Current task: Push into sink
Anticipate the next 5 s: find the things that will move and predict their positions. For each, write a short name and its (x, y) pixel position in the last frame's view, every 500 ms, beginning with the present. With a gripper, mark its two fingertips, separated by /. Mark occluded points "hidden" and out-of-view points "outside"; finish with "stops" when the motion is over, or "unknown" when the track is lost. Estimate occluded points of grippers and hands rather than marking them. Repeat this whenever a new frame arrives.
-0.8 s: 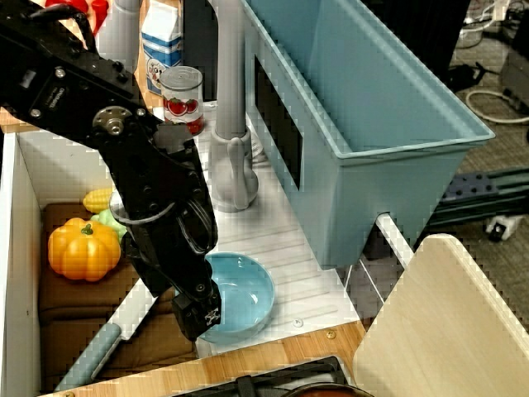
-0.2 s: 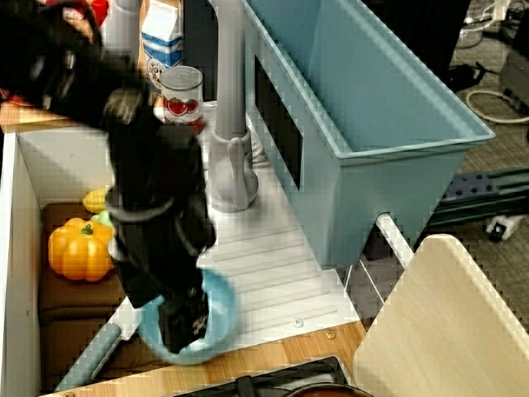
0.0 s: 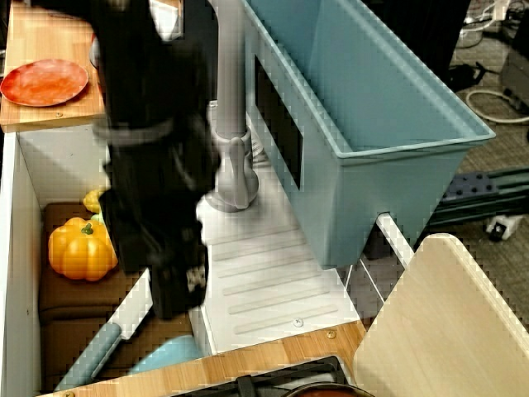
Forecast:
light blue bowl: (168, 373) (150, 383) stops
black robot gripper: (169, 314)/(135, 270) (87, 265)/(68, 228) (61, 253)/(45, 215) (49, 234)/(33, 200) (36, 216)/(21, 185) (31, 208)/(17, 179) (31, 208)/(17, 179) (83, 167)/(70, 139) (89, 209)/(76, 182) (93, 266)/(80, 237) (102, 275)/(90, 244)

